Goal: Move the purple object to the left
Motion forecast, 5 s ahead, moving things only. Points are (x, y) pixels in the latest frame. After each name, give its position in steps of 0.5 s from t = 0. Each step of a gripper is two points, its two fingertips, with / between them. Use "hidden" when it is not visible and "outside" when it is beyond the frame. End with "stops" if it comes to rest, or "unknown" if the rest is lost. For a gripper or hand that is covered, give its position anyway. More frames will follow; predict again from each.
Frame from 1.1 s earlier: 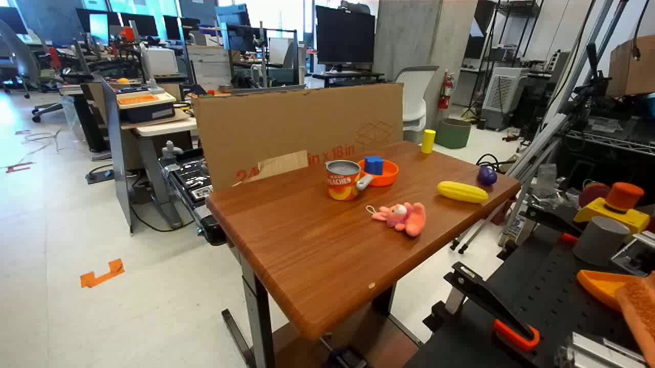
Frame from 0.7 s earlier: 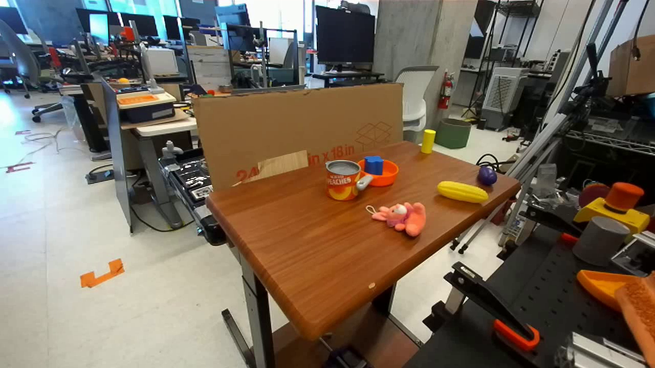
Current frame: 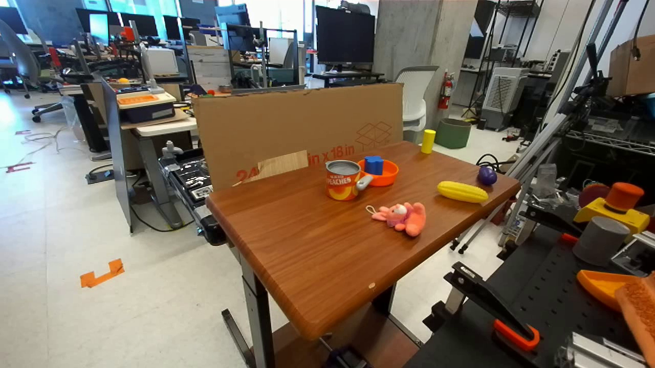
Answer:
purple toy eggplant: (487, 176) (487, 176) (487, 176) (487, 176) (487, 176) (487, 175) (485, 167) (483, 158) (474, 129) (435, 116) (414, 131)
gripper: outside (584, 29)/(553, 1) (536, 93)/(497, 77) (518, 138)/(477, 131) (507, 158)/(466, 153) (507, 175)/(466, 172) (495, 179)/(465, 178) (488, 175)/(473, 175) (478, 132)/(465, 134) (432, 113)/(421, 116) (416, 138)/(406, 141)

